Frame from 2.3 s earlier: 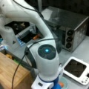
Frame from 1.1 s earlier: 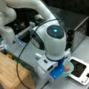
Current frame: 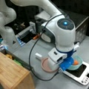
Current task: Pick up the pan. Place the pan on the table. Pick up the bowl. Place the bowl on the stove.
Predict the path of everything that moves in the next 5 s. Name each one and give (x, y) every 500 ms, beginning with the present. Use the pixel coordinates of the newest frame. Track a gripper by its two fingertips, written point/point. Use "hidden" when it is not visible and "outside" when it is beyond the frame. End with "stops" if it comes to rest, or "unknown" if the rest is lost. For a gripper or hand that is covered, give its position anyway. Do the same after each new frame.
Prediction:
teal bowl with carrot: (72, 62) (74, 62) (74, 63) (75, 64) stops
gripper: (64, 65)/(64, 65) (67, 66)/(67, 65) (67, 67)/(67, 67) (67, 68)/(68, 68) (67, 68)/(68, 68) (68, 68)/(68, 68) (65, 71)/(70, 67) (63, 73)/(72, 66) (62, 71)/(71, 64) (58, 66)/(67, 60) (58, 66)/(66, 59)

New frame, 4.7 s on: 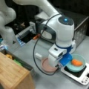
gripper: (57, 66)/(66, 59) (57, 65)/(64, 58) (52, 61)/(58, 54) (46, 60)/(52, 53) (40, 61)/(47, 53) (40, 61)/(47, 54) (39, 61)/(46, 54) (39, 61)/(46, 54) (38, 62)/(45, 55) (37, 61)/(44, 54) (37, 61)/(43, 54)

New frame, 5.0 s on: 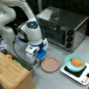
pink pan with white handle: (49, 64) (49, 64) (49, 63) (50, 62) (49, 61) (49, 59) (47, 57) (46, 53) (45, 49) (46, 46) (47, 44)
gripper: (37, 61)/(43, 54) (38, 60)/(43, 55) (40, 58)/(41, 57) (40, 58)/(42, 57) (40, 58)/(42, 56) (38, 55)/(40, 54) (37, 53)/(39, 52) (36, 49)/(37, 48) (35, 46)/(37, 45) (35, 43)/(37, 41) (36, 41)/(38, 39)

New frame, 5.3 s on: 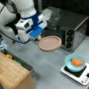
pink pan with white handle: (48, 43) (49, 44) (52, 48) (57, 54) (61, 62) (64, 71) (63, 79) (61, 84) (61, 85) (63, 87) (64, 88)
gripper: (37, 40)/(39, 39) (37, 41)/(39, 40) (39, 45)/(41, 43) (42, 50)/(44, 48) (46, 57)/(48, 55) (49, 65)/(51, 62) (50, 72)/(52, 70) (49, 75)/(51, 72) (49, 75)/(51, 73) (51, 80)/(53, 77) (52, 82)/(54, 80)

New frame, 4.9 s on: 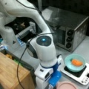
gripper: (52, 82)/(54, 80) (53, 84)/(54, 82) (52, 85)/(54, 83) (51, 86)/(53, 83) (50, 87)/(54, 81) (48, 88)/(56, 78) (48, 88)/(55, 78) (47, 86)/(55, 76) (47, 81)/(55, 71) (46, 75)/(54, 65) (45, 69)/(53, 59)

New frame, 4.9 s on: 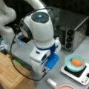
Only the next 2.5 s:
gripper: (45, 70)/(54, 60) (45, 65)/(53, 55) (43, 57)/(52, 48) (39, 50)/(48, 43) (35, 43)/(43, 36) (34, 42)/(43, 35)

